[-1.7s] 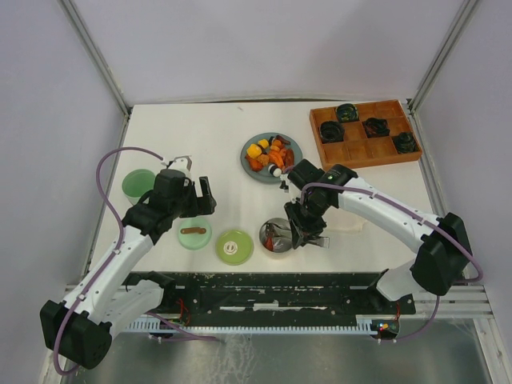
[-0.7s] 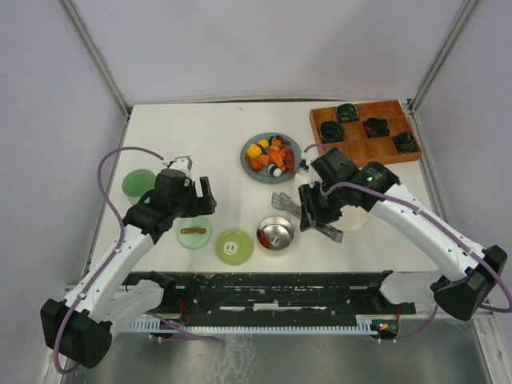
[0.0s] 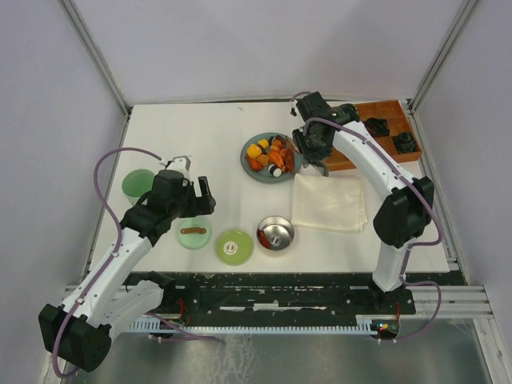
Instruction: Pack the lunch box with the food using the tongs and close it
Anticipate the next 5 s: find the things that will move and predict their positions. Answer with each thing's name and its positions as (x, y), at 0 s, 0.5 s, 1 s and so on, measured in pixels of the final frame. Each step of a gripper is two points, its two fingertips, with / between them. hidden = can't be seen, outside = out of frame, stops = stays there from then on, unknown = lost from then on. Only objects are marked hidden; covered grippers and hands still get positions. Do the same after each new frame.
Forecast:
metal tongs: (307, 157) (305, 152) (304, 147) stops
robot's right gripper: (305, 165)/(314, 162) (301, 158)/(309, 153) (304, 153)/(312, 149) (303, 156)/(310, 151) (303, 156)/(310, 152) (303, 154)/(310, 150) (299, 148)/(307, 143) (298, 152)/(305, 147) (297, 155)/(304, 151) stops

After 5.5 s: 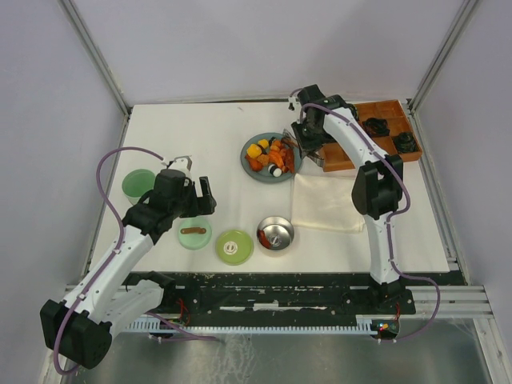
metal tongs: (303, 148) (305, 149) (307, 149) (315, 156) (318, 176) (315, 203) (306, 229) (300, 243) (299, 237) (303, 220) (320, 195)
dark red meat piece: (288, 142) (290, 142) (293, 141) (299, 144) (297, 160) (288, 184) (279, 213) (275, 231) (275, 232) (279, 230) (279, 230)
robot's right gripper: (303, 157)/(307, 155) (303, 157)/(310, 156) (305, 158)/(311, 157) (312, 154)/(317, 153) (316, 190)/(321, 190) (309, 213)/(314, 212) (301, 241)/(306, 239) (294, 252)/(300, 249) (295, 251)/(305, 247) (298, 228)/(308, 224) (316, 203)/(327, 201)

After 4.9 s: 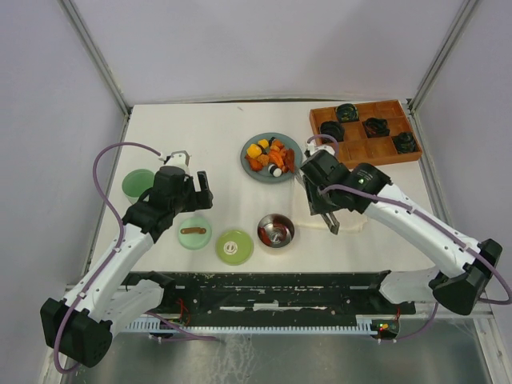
metal tongs: (317, 201) (314, 186) (304, 174) (294, 163) (289, 155) (289, 154) (290, 154) (291, 155) (301, 168) (308, 208) (303, 227)
orange fried nugget: (275, 148) (275, 148) (275, 148) (275, 148) (275, 148) (275, 148) (275, 147) (274, 146) (277, 155) (275, 197) (271, 220)
robot's right gripper: (312, 208)/(323, 205) (310, 198)/(321, 196) (294, 191)/(305, 188) (288, 164)/(299, 162) (284, 165)/(295, 162) (286, 165)/(295, 162) (287, 164)/(293, 162) (287, 160)/(292, 159) (297, 177)/(302, 176) (304, 220)/(309, 219) (300, 240)/(305, 238)

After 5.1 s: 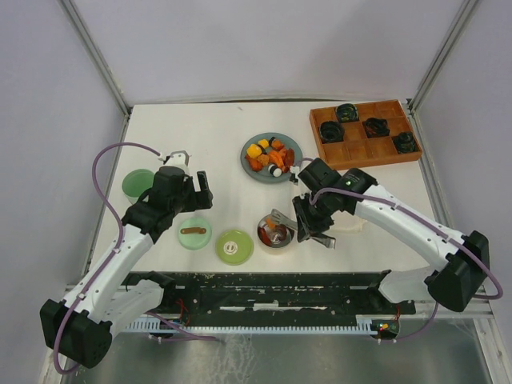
metal tongs: (302, 229) (303, 220) (313, 199) (306, 174) (295, 156) (288, 147) (287, 143) (287, 145) (289, 147) (297, 154) (304, 166)
orange-topped sushi roll: (275, 142) (275, 142) (275, 142) (275, 142) (275, 143) (275, 144) (274, 144) (275, 144) (276, 143) (279, 146) (282, 153)
robot's right gripper: (299, 240)/(303, 238) (294, 237)/(302, 235) (314, 205)/(323, 204) (305, 178)/(316, 177) (288, 161)/(299, 159) (285, 160)/(296, 158) (283, 154)/(293, 152) (284, 157)/(291, 156) (284, 155)/(291, 154) (287, 156)/(293, 155) (300, 174)/(306, 173)

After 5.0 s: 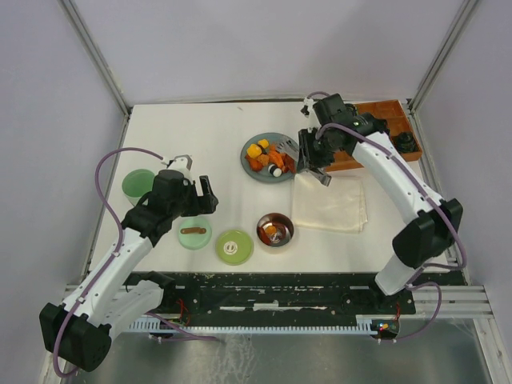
metal tongs: (304, 162) (304, 205) (302, 231) (302, 236) (303, 228) (312, 206) (316, 181) (298, 159) (297, 154) (294, 150) (294, 149)
orange-topped sushi roll: (282, 148) (274, 195) (274, 227) (277, 237) (277, 240) stops
robot's right gripper: (298, 170)/(305, 169) (301, 215)/(308, 212) (301, 242)/(307, 237) (301, 249)/(307, 243) (301, 245)/(310, 236) (314, 212)/(325, 205) (313, 190)/(325, 187) (290, 165)/(301, 165) (290, 160)/(300, 161) (286, 159)/(293, 160) (287, 159)/(291, 159)

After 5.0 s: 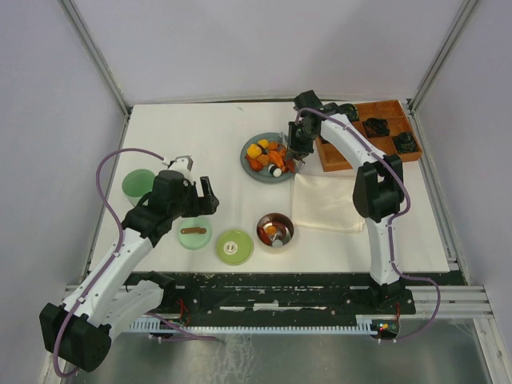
metal tongs: (294, 150) (295, 146) (299, 142) (305, 159) (307, 200) (301, 223) (305, 237) (313, 211) (320, 185) (307, 181) (299, 178)
orange shrimp: (281, 148) (280, 138) (280, 130) (279, 146) (275, 192) (268, 221) (270, 231) stops
robot's right gripper: (287, 158)/(291, 159) (292, 154)/(296, 154) (294, 151)/(299, 152) (299, 160)/(303, 160) (301, 210)/(305, 210) (297, 233)/(301, 232) (300, 249)/(308, 246) (305, 223)/(315, 219) (312, 192)/(321, 191) (295, 185)/(303, 185) (296, 186)/(304, 185)

